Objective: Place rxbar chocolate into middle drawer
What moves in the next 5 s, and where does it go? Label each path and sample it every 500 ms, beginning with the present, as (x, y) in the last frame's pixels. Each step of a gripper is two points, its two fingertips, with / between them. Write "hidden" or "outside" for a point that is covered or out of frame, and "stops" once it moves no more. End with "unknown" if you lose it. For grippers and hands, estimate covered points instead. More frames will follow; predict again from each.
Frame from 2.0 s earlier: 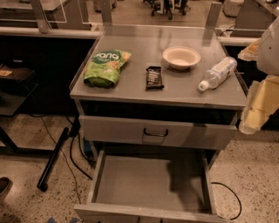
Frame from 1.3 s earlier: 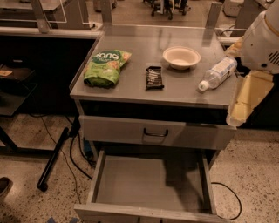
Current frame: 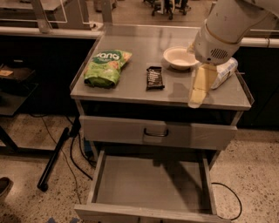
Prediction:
robot gripper with yellow fingers: (194, 105)/(188, 51) (189, 101)/(183, 47) (185, 97)/(177, 44) (180, 93)/(171, 42) (175, 89)/(165, 41) (165, 87)/(155, 42) (161, 85)/(152, 42) (163, 92)/(156, 50) (162, 94)/(157, 53) (159, 93)/(155, 55) (158, 91)/(155, 58)

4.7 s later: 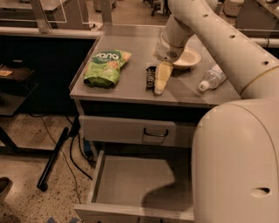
black rxbar chocolate bar: (154, 78) (154, 79) (154, 79) (154, 78) (153, 74) (153, 73) (153, 71) (153, 75) (153, 77) (153, 82) (155, 96)
robot gripper with yellow fingers: (158, 92)/(155, 55) (157, 91)/(154, 60) (157, 89)/(154, 65) (156, 86)/(154, 68) (155, 80)/(154, 68) (155, 79)/(154, 68) (155, 77)/(153, 67) (155, 78)/(153, 71) (155, 80)/(153, 73) (155, 85)/(153, 79) (157, 98)/(155, 92)

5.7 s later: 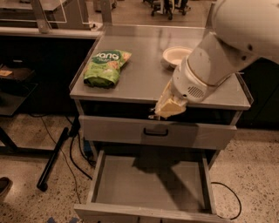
black rxbar chocolate bar: (157, 113) (154, 129) (153, 143) (152, 157) (148, 169) (150, 174) (151, 179) (152, 182) (153, 186) (154, 184) (153, 183)
robot gripper with yellow fingers: (159, 115)/(156, 109) (158, 130)/(156, 124) (156, 143)/(154, 138) (154, 159)/(152, 153) (151, 169)/(149, 164) (153, 175)/(151, 170) (154, 180)/(152, 175) (156, 184)/(154, 179) (157, 187)/(155, 183) (157, 186)/(155, 181) (156, 185)/(154, 180)

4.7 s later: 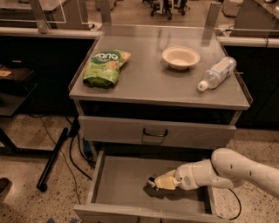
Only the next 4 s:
black rxbar chocolate bar: (154, 184) (152, 183) (150, 183) (150, 184) (150, 185) (148, 187) (147, 189) stops
robot gripper with yellow fingers: (157, 185)/(155, 181) (156, 184)/(154, 180) (154, 183)/(152, 179) (153, 184)/(152, 181) (153, 186)/(151, 182) (152, 187)/(150, 183) (151, 189)/(149, 186) stops

